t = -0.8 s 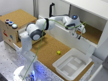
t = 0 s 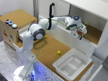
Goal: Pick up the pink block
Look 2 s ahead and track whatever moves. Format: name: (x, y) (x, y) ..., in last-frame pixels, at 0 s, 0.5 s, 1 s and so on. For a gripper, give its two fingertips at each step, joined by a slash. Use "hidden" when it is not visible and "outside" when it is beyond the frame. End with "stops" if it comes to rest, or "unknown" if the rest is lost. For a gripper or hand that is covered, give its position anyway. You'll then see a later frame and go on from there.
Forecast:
pink block: (81, 32) (81, 32) (79, 32) (78, 31) (76, 31)
gripper: (83, 33)/(78, 30) (84, 32)/(79, 29) (83, 31)/(80, 30) (83, 31)/(81, 30) (78, 31)/(76, 30)

